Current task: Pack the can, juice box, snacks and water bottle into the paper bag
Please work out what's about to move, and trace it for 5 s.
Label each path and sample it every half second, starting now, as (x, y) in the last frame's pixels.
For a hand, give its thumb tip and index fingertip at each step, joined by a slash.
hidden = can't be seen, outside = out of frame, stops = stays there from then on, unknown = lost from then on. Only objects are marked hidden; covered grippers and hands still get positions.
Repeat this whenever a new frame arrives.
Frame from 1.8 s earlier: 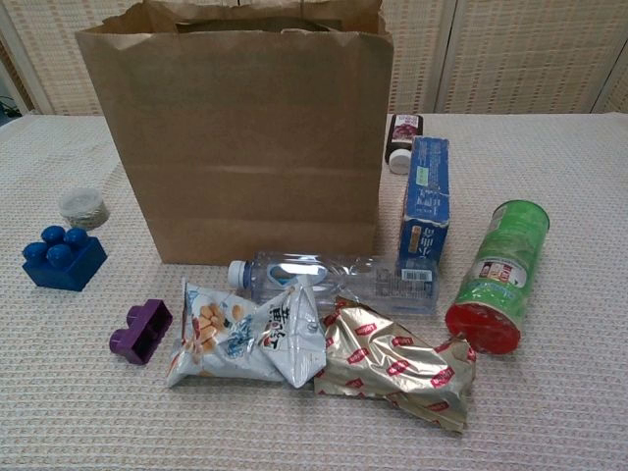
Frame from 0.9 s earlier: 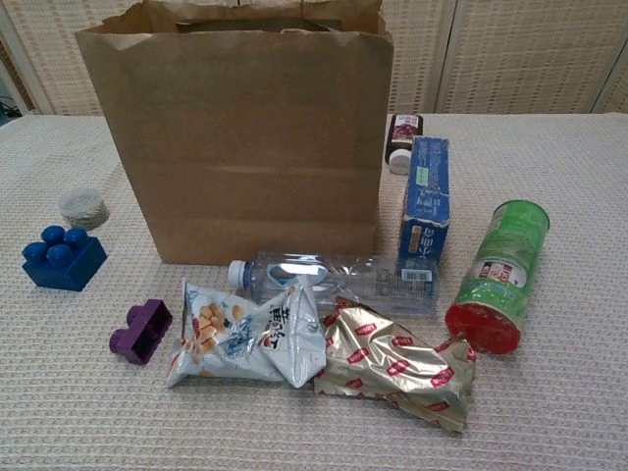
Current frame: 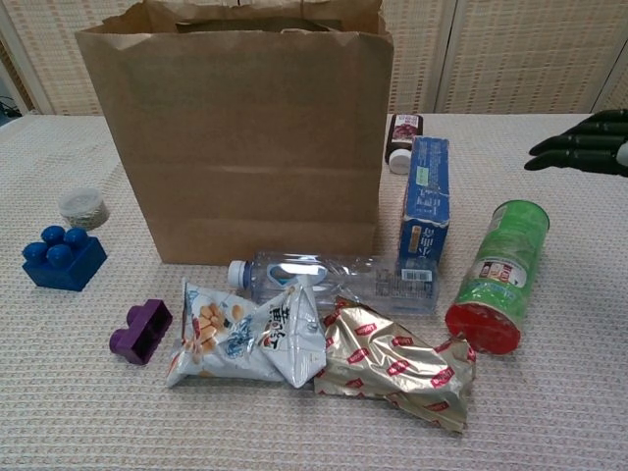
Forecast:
green can with red lid: (499, 277) (499, 277) (499, 277) (504, 276) (534, 254) (588, 48) hidden hidden hidden (301, 9) (331, 22)
five-fingered robot hand: (626, 252)/(525, 167) (574, 284)/(470, 201) (552, 297)/(455, 225) (536, 306)/(452, 246) (556, 283)/(503, 237) outside outside outside outside outside outside

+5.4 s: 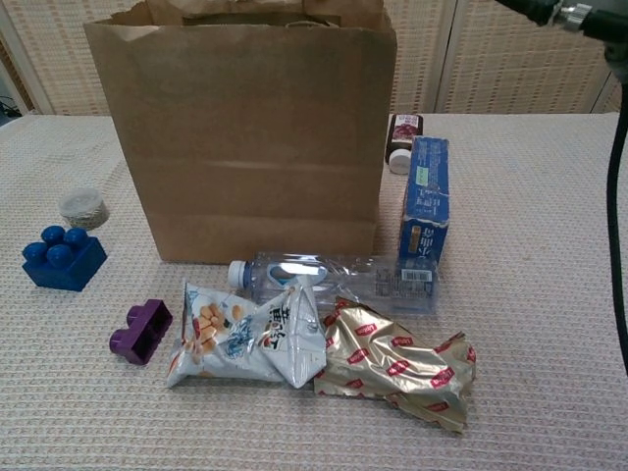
blue cardboard box: (425, 206) (425, 206) (425, 206) (425, 206) (425, 206) (426, 207) (429, 209) (472, 192) (532, 71) hidden hidden
five-fingered robot hand: outside outside (529, 110)/(438, 43) (554, 199)/(445, 120) (508, 216)/(401, 150) (488, 229)/(386, 174) (469, 239)/(373, 195) (505, 211)/(452, 184) outside outside outside

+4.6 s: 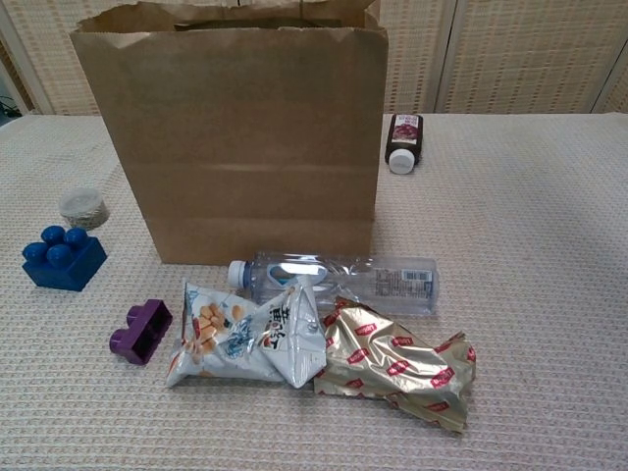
blue cardboard box: hidden hidden hidden (299, 6) (280, 15) hidden hidden hidden hidden hidden hidden
five-fingered robot hand: outside outside outside outside (264, 3)/(231, 0) (280, 4)/(231, 0) outside (516, 230)/(436, 118) (490, 341)/(364, 238) (488, 387)/(347, 300) (470, 404)/(336, 331)

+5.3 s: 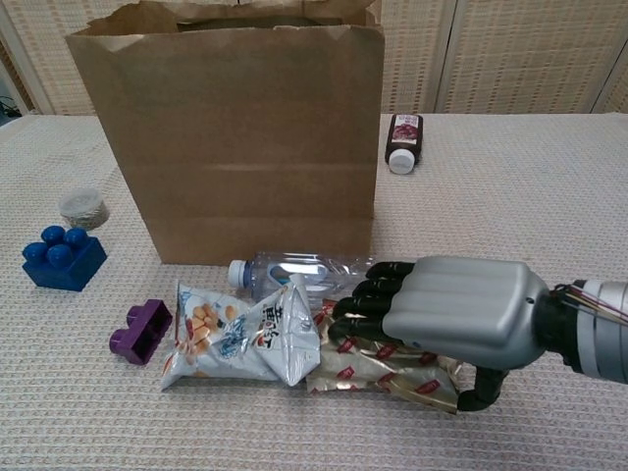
gold foil packet with red logos: (384, 356) (396, 347) (428, 289) (423, 130) (417, 18) hidden (320, 5) (321, 17) (332, 29) hidden hidden
five-fingered robot hand: (457, 403)/(332, 338) (446, 384)/(367, 337) (469, 325)/(398, 271) (457, 163)/(397, 99) (426, 32)/(378, 0) outside (302, 10)/(275, 0) (324, 6)/(287, 0) (353, 2)/(304, 0) outside (329, 146)/(230, 45)

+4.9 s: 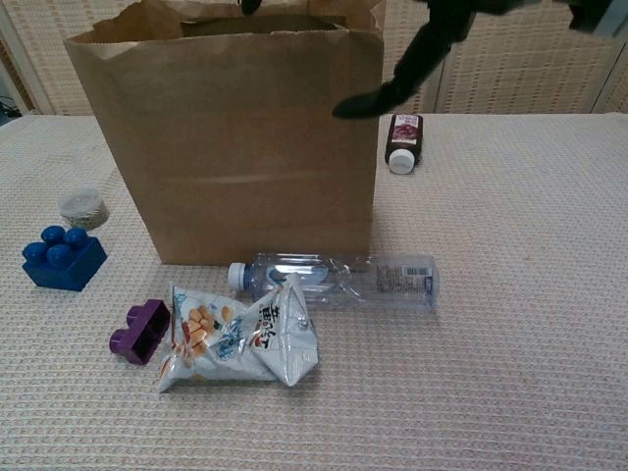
white snack bag: (240, 337) (240, 337) (240, 337) (238, 336) (221, 341) (210, 275) (207, 134) (257, 21) (313, 0) (314, 8) (307, 18)
five-fingered robot hand: (334, 112)/(246, 11) (311, 281)/(163, 182) (265, 377)/(134, 288) (267, 394)/(159, 311) (238, 369)/(169, 326) (221, 295)/(158, 239) (209, 145)/(161, 72) outside outside outside (309, 7)/(275, 0)

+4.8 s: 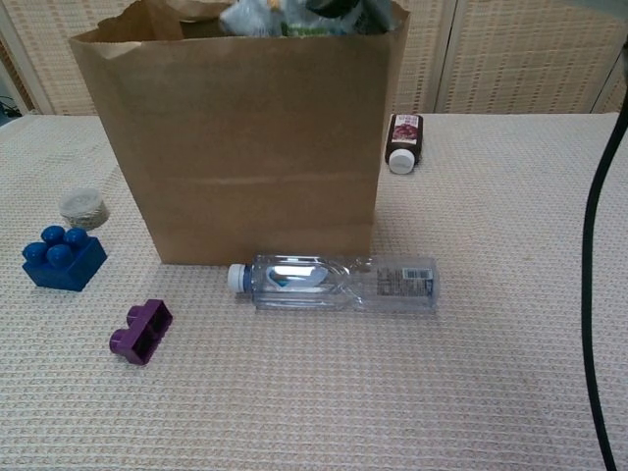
clear plastic water bottle: (338, 284) (338, 284) (338, 284) (338, 296) (338, 303) (338, 303) (338, 303) (338, 303) (338, 303) (357, 299) (324, 221)
five-fingered robot hand: (309, 7)/(275, 0) outside (447, 127)/(376, 9) (418, 260)/(337, 139) (415, 219)/(336, 97) (435, 241)/(346, 120) (439, 269)/(344, 153) (383, 325)/(295, 228) (359, 341)/(286, 255) (354, 328)/(305, 266) (316, 253)/(268, 176)

